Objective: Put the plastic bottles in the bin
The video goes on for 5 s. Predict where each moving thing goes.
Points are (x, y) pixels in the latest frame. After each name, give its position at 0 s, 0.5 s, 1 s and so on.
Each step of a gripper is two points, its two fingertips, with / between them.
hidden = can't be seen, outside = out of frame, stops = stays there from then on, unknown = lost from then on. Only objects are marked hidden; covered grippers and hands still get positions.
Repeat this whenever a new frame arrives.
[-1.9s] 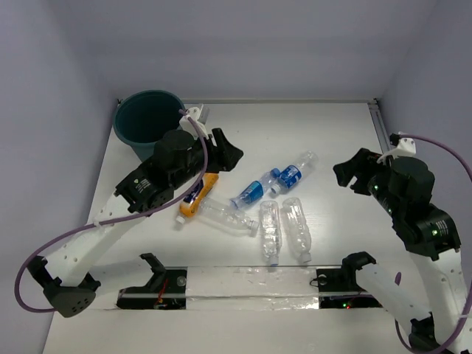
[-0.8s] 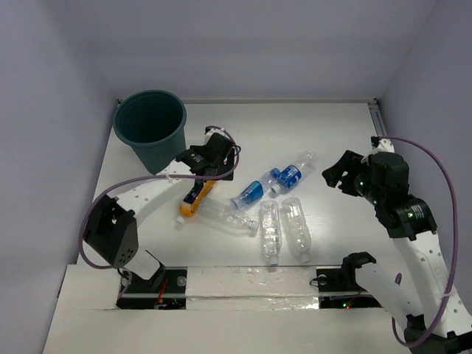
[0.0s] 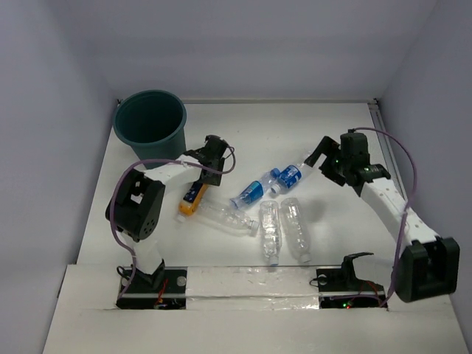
orange bottle: (196, 195) (185, 180) (152, 119) (137, 85) (148, 130) (151, 143) (151, 142) (146, 136) (150, 142) stops
blue-label bottle with white cap: (294, 173) (295, 173) (298, 169) (307, 149) (262, 98) (191, 99) (171, 117) (159, 132) (164, 136) stops
left gripper: (218, 184)/(199, 179) (204, 168)/(186, 161) (163, 105)/(143, 89) (144, 69)/(122, 46) (151, 87)/(126, 61) (154, 153)/(126, 129) (175, 179)/(141, 162) (200, 208)/(178, 185) (204, 231)/(219, 210) (209, 226)/(223, 204) (202, 222)/(216, 202)
right gripper: (305, 162)/(322, 172) (297, 159)/(315, 175) (300, 155)/(315, 170) (310, 133)/(323, 148) (263, 78)/(279, 94) (189, 79)/(204, 95) (165, 90)/(183, 106) (185, 105)/(205, 122) (257, 161)/(283, 176) (275, 187)/(298, 196) (266, 181)/(286, 186)

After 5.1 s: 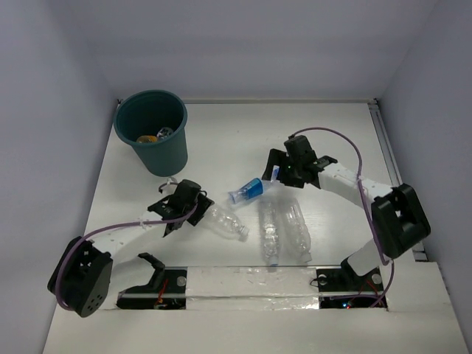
blue-label bottle with white cap: (164, 136) (164, 136) (164, 136) (164, 136) (164, 136) (164, 136) hidden (164, 124) stops
blue-label bottle with blue cap: (254, 188) (253, 187) (257, 182) (252, 146) (218, 89) (174, 101) (167, 123) (160, 142) stops
clear bottle: (221, 219) (209, 196) (177, 105) (147, 101) (154, 113) (148, 115) (143, 118) (139, 122) stops
clear ribbed bottle: (271, 232) (271, 232) (271, 232) (271, 232) (271, 232) (271, 232) (271, 232) (271, 232) (271, 232) (269, 231) (251, 211)
clear rounded bottle: (296, 229) (296, 229) (299, 229) (303, 229) (305, 231) (305, 233) (304, 233) (303, 231) (304, 231) (303, 231) (299, 229)
left gripper: (201, 221)/(214, 202) (192, 195)/(206, 181) (159, 105)/(173, 100) (133, 98)/(150, 87) (92, 86)/(134, 58) (97, 86)/(120, 59) (102, 91)/(127, 67) (145, 116)/(159, 99) (257, 185)/(241, 178) (279, 212)/(258, 208) (258, 201)/(244, 196)
right gripper: (263, 179)/(282, 183) (257, 170)/(273, 176) (262, 162)/(270, 165) (260, 128)/(265, 131) (230, 69)/(236, 75) (181, 81)/(187, 90) (168, 100)/(174, 115) (196, 114)/(204, 136) (299, 166)/(305, 177) (301, 202)/(316, 214) (298, 207)/(312, 216)

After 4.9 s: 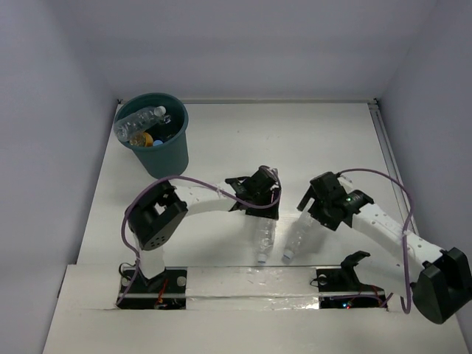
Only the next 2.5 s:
blue-label bottle with blue cap: (160, 144) (160, 144) (160, 144) hidden (150, 148) (150, 148)
clear bottle: (139, 122) (139, 122) (139, 122) (133, 117) (137, 117) (137, 113)
clear ribbed bottle: (266, 230) (210, 160) (161, 111) hidden (168, 140) (169, 139)
clear rounded bottle: (299, 231) (297, 223) (293, 198) (255, 138) (205, 93) (165, 112)
left gripper: (277, 218)/(257, 215) (206, 152)/(209, 145) (146, 104)/(164, 93) (123, 103)/(165, 92) (112, 86)/(137, 62) (115, 102)/(125, 79)
right gripper: (299, 209)/(313, 218) (295, 201)/(310, 209) (291, 177)/(306, 186) (253, 117)/(269, 130) (203, 70)/(219, 86) (162, 87)/(177, 104)

